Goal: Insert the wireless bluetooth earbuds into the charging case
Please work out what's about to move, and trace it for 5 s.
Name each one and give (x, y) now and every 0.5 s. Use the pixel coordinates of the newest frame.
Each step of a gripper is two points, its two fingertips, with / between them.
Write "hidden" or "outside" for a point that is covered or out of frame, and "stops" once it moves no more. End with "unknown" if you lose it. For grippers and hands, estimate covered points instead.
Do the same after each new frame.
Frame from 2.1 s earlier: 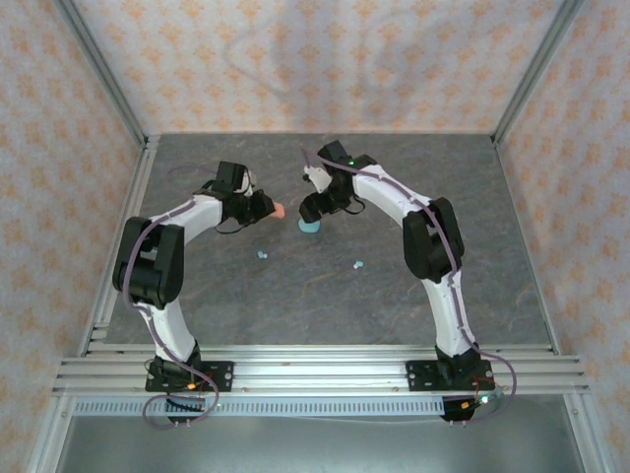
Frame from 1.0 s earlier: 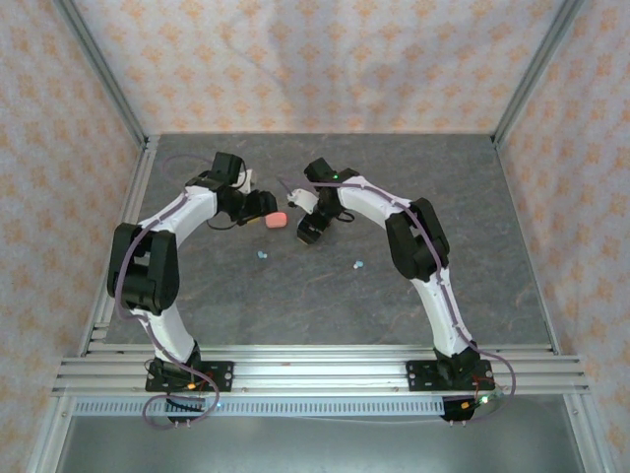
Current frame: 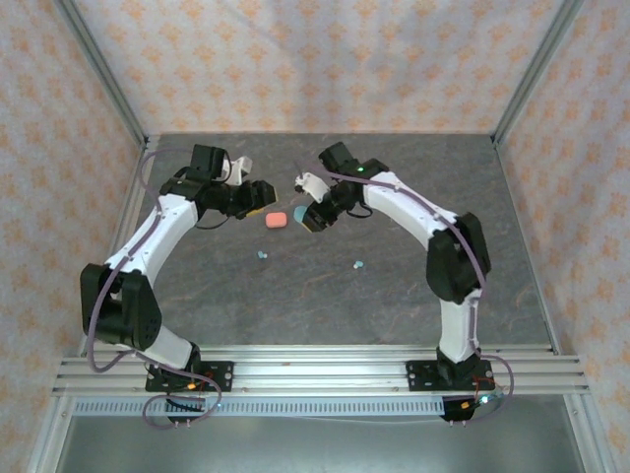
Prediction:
blue charging case: (304, 215) (306, 213) (307, 212) (309, 210) (314, 183) (315, 181) (315, 177) (317, 173) (321, 170) stops
robot's left gripper: (264, 206)/(277, 199) (291, 214)/(301, 207) (304, 219)/(310, 214) (301, 207)/(304, 204) (305, 182)/(308, 178) (306, 178)/(308, 174) (306, 177)/(308, 173) (305, 174)/(307, 167) (279, 165)/(294, 174) (304, 172)/(318, 190) (320, 168)/(328, 184)
robot's right gripper: (307, 225)/(313, 217) (310, 230)/(317, 222) (312, 231)/(319, 223) (325, 197)/(345, 190) (326, 184)/(341, 197) (324, 172)/(331, 189) (317, 171)/(322, 185) (317, 173)/(319, 179) (329, 165)/(330, 172) (331, 170)/(332, 176) (331, 172)/(332, 178)

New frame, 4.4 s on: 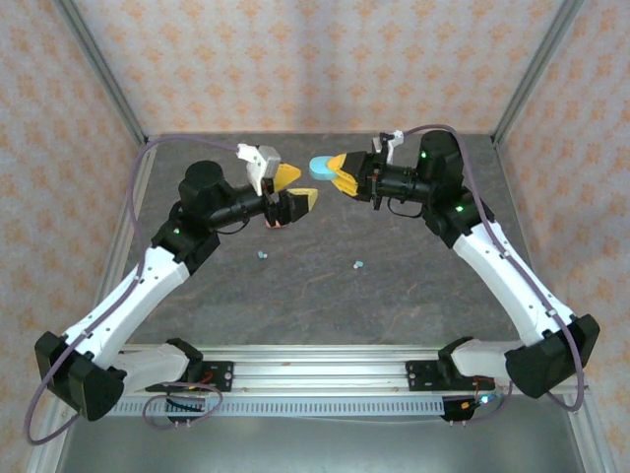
blue charging case: (324, 168) (324, 169) (325, 170) (325, 171) (325, 171) (325, 171) (325, 171) (339, 174) (371, 187) (380, 169) (380, 170)
robot's left gripper: (301, 172)/(316, 191) (318, 168)/(326, 184) (325, 169)/(330, 182) (326, 169)/(331, 183) (326, 172)/(331, 184) (325, 172)/(330, 184) (325, 171)/(331, 184) (326, 177)/(326, 178) (309, 184)/(314, 194) (302, 199)/(312, 209) (310, 207)/(321, 215)
robot's right gripper: (330, 169)/(331, 175) (331, 172)/(332, 178) (331, 174)/(332, 181) (331, 174)/(332, 180) (331, 174)/(332, 180) (331, 175)/(332, 181) (331, 175)/(331, 181) (333, 165)/(335, 184) (357, 167)/(365, 181) (376, 156)/(394, 164) (375, 162)/(394, 168)

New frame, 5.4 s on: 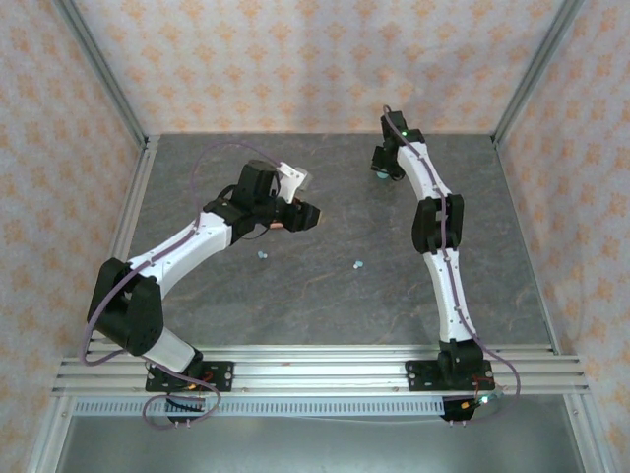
blue charging case: (381, 170) (359, 203) (337, 236) (323, 256) hidden hidden hidden (336, 237) (335, 230) (334, 220) (334, 210)
robot's left gripper: (309, 207)/(320, 213) (287, 216)/(299, 222) (268, 232)/(282, 237) (265, 244)/(280, 248) (313, 260)/(333, 265) (312, 255)/(333, 258) (319, 259)/(324, 261) (331, 236)/(337, 242) (342, 239)/(346, 247) (340, 237)/(344, 246) (318, 196)/(336, 221)
robot's right gripper: (377, 169)/(388, 172) (357, 200)/(365, 202) (330, 258)/(340, 258) (312, 241)/(331, 248) (367, 228)/(384, 241) (385, 233)/(400, 248) (378, 221)/(392, 236) (369, 216)/(381, 231) (348, 227)/(360, 240) (337, 233)/(345, 241) (338, 205)/(340, 209)

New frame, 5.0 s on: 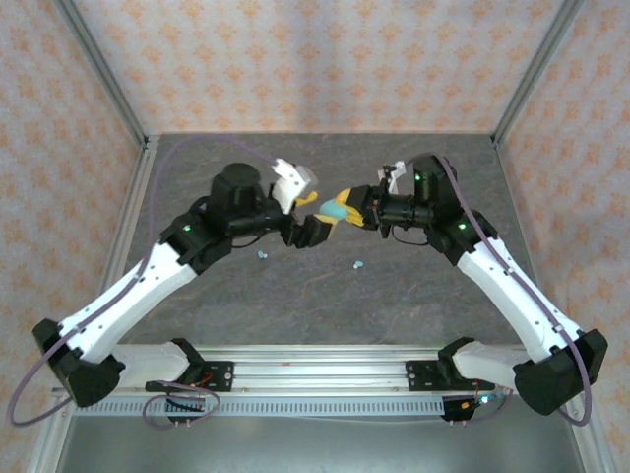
blue charging case: (334, 210) (331, 182) (330, 173) (329, 172) (329, 174) (329, 174) (329, 173) (327, 175) (321, 182) (325, 188) (325, 188)
robot's left gripper: (317, 195)/(335, 220) (317, 177)/(327, 192) (327, 172)/(332, 183) (327, 171)/(332, 182) (330, 171)/(336, 183) (330, 172)/(336, 184) (331, 174)/(335, 182) (326, 176)/(330, 184) (322, 184)/(324, 192) (325, 188)/(327, 196) (329, 192)/(330, 200)
robot's right gripper: (338, 204)/(340, 208) (334, 174)/(335, 179) (334, 169)/(334, 174) (333, 169)/(333, 174) (333, 170)/(333, 176) (333, 170)/(333, 176) (334, 168)/(334, 178) (356, 152)/(359, 166) (337, 187)/(345, 185) (332, 195)/(339, 190) (333, 192)/(336, 190)

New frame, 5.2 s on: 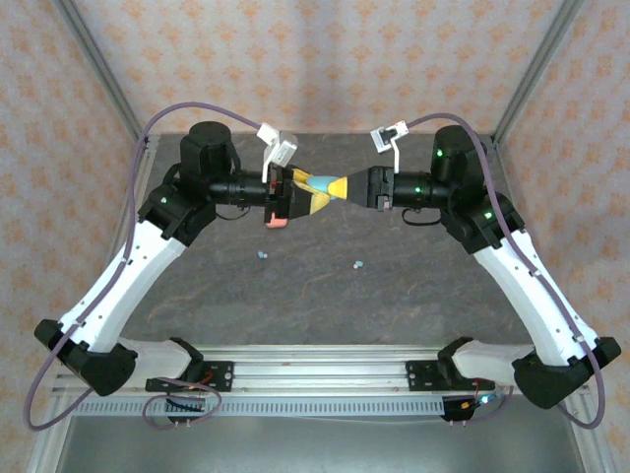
blue charging case: (324, 187) (323, 192) (321, 196) (319, 199) (317, 197) (317, 194) (316, 192) (313, 194) (310, 198) (305, 201) (277, 220)
robot's left gripper: (326, 190)/(328, 199) (325, 195)/(327, 204) (322, 197)/(323, 206) (321, 200)/(322, 209) (319, 200)/(321, 208) (318, 199)/(320, 207) (317, 199)/(319, 206) (314, 203)/(315, 211) (311, 202)/(313, 211) (305, 204)/(308, 213) (277, 221)/(282, 231)
robot's right gripper: (331, 188)/(334, 187) (330, 169)/(335, 175) (331, 170)/(339, 176) (324, 201)/(335, 192) (321, 198)/(328, 192) (318, 185)/(328, 182) (317, 177)/(323, 176) (314, 179)/(321, 177) (311, 179)/(322, 178) (320, 182)/(333, 180) (319, 209)/(335, 213)

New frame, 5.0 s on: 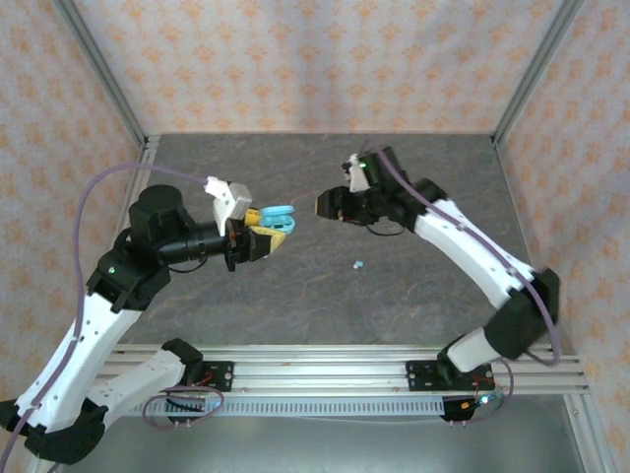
blue charging case: (277, 220) (261, 232) (253, 236) (253, 237) (267, 229) (281, 220) (294, 212) (298, 201) (295, 202) (292, 205) (289, 210)
blue earbud: hidden hidden (262, 255) hidden hidden hidden (344, 201) (312, 207) (294, 207) (290, 207) (287, 212)
robot's left gripper: (277, 221)/(282, 232) (261, 233)/(267, 243) (254, 237)/(261, 247) (254, 239)/(261, 248) (254, 239)/(261, 248) (265, 231)/(272, 241) (294, 213)/(299, 223) (299, 200)/(305, 210) (302, 203)/(307, 213) (300, 202)/(306, 213) (295, 207)/(302, 217)
robot's right gripper: (318, 210)/(334, 213) (270, 241)/(285, 238) (255, 247)/(266, 243) (260, 255)/(270, 250) (264, 256)/(269, 254) (317, 211)/(320, 212) (343, 192)/(346, 194) (309, 201)/(312, 203) (297, 201)/(301, 203) (289, 198)/(293, 200) (285, 202)/(290, 204)

